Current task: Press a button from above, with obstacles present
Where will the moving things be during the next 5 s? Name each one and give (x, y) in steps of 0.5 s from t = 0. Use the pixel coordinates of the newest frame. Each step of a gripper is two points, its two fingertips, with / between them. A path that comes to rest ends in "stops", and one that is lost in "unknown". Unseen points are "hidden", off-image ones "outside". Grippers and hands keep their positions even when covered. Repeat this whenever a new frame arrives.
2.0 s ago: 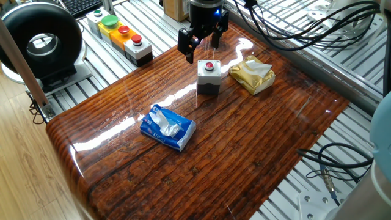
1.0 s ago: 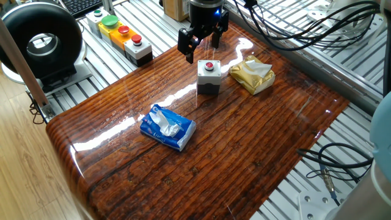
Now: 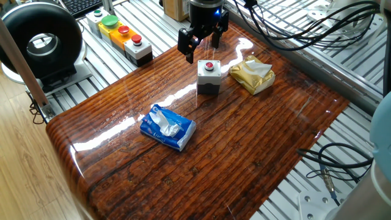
gripper: (191, 61)/(215, 48) (197, 60)/(209, 53) (207, 63)/(207, 62) (209, 65)/(209, 65) (208, 66)/(208, 65) (202, 66)/(202, 66) (193, 71)/(195, 70) (192, 70)/(195, 69) (190, 67)/(195, 64) (188, 63)/(194, 60) (199, 58)/(201, 57)

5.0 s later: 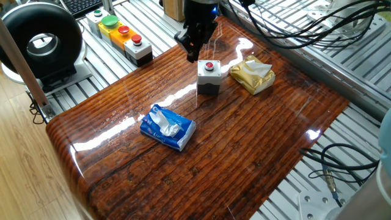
gripper: (189, 62)/(194, 60) (201, 58)/(202, 57) (206, 58)/(207, 58) (210, 60)/(210, 59) (202, 62)/(202, 62) (199, 62)/(199, 62) (200, 61)/(200, 61) (205, 56)/(205, 56) (210, 49)/(211, 49) (209, 48)/(209, 48) (206, 49)/(206, 49)

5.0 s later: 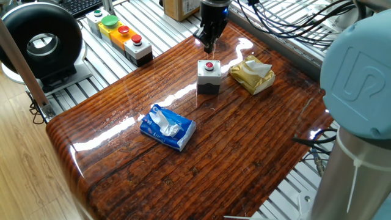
gripper: (207, 52)/(208, 52) (204, 55)/(204, 55) (203, 58)/(204, 58) (205, 63)/(206, 63) (208, 65)/(208, 65) (211, 68)/(211, 68) stops

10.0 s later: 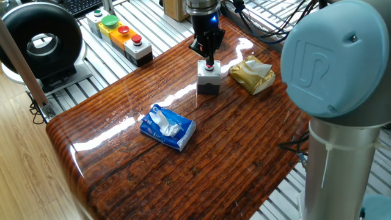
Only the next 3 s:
gripper: (210, 65)/(211, 65) (209, 66)/(210, 66) (209, 65)/(210, 65) (210, 66)/(210, 66) (212, 62)/(213, 61) (211, 54)/(212, 54) (208, 49)/(209, 49)

